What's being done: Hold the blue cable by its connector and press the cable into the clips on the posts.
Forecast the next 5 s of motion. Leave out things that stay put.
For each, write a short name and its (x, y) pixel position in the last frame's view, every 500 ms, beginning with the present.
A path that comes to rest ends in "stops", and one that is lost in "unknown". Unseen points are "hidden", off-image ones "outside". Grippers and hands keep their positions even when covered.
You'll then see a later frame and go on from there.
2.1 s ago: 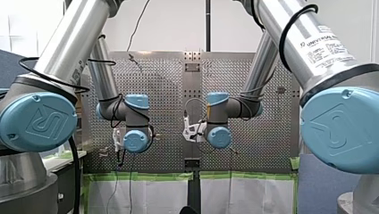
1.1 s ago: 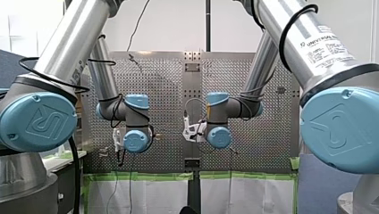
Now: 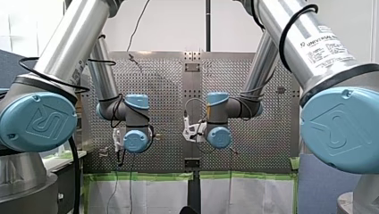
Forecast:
blue cable: (152, 155) (152, 155) (152, 155) (152, 156) (151, 159) (150, 161) (151, 160) (149, 153) (147, 142) (146, 133) (145, 124)
robot's left gripper: (149, 130) (149, 130) (149, 130) (149, 130) (149, 130) (146, 136) (146, 136) (148, 121) (142, 106) (143, 101) (139, 91)
robot's right gripper: (202, 127) (202, 127) (202, 127) (201, 131) (202, 145) (203, 151) (203, 153) (198, 143) (194, 121) (190, 94) (191, 75)

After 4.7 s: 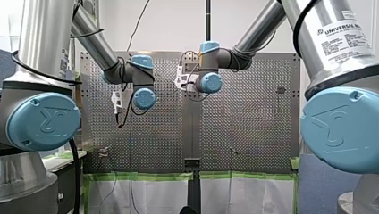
blue cable: (146, 129) (144, 121) (142, 117) (140, 115) (135, 114) (131, 114) (127, 113) stops
robot's left gripper: (142, 98) (137, 86) (134, 68) (131, 65) (128, 62) (123, 61) (115, 58) (116, 54) (116, 56) (117, 61) (116, 60)
robot's right gripper: (190, 86) (192, 64) (189, 64) (183, 61) (178, 64) (170, 60) (167, 58) (168, 59) (169, 60) (172, 62) (178, 65)

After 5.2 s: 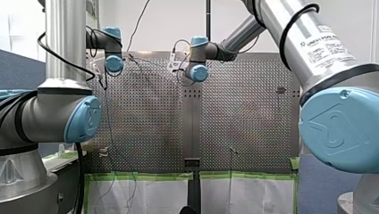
blue cable: (126, 114) (126, 113) (126, 112) (126, 112) (127, 112) (127, 112) (128, 112) (129, 111) (133, 112) (136, 112) (136, 112)
robot's left gripper: (116, 60) (115, 61) (116, 59) (116, 60) (116, 60) (117, 60) (117, 62) (117, 65) (120, 68) (122, 54) (124, 53)
robot's right gripper: (180, 69) (188, 71) (189, 68) (187, 67) (186, 66) (186, 64) (185, 65) (185, 65) stops

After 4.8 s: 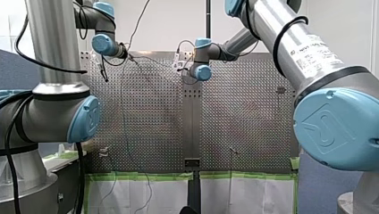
robot's left gripper: (123, 52) (123, 55) (124, 57) (123, 57) (122, 54) (124, 46) (122, 51) (124, 52) (124, 53) (131, 50) (135, 49)

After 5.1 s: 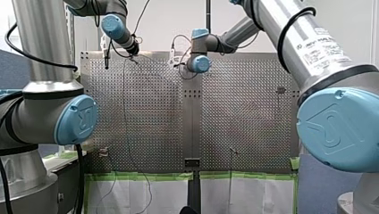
blue cable: (137, 112) (137, 111) (137, 112) (137, 113) (136, 116) (136, 119) (148, 122) (159, 125) (169, 127) (169, 128) (165, 127)
robot's left gripper: (136, 49) (140, 50) (143, 59) (145, 57) (139, 46) (137, 46) (137, 47) (146, 63) (152, 77) (155, 72) (159, 77)
robot's right gripper: (179, 66) (182, 63) (184, 65) (186, 67) (182, 69) (177, 67) (176, 66) (178, 66) (179, 66) stops

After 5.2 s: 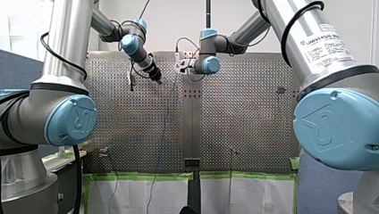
robot's left gripper: (160, 79) (157, 81) (159, 84) (159, 91) (161, 90) (163, 90) (169, 86) (172, 86) (174, 85) (176, 84) (180, 82)

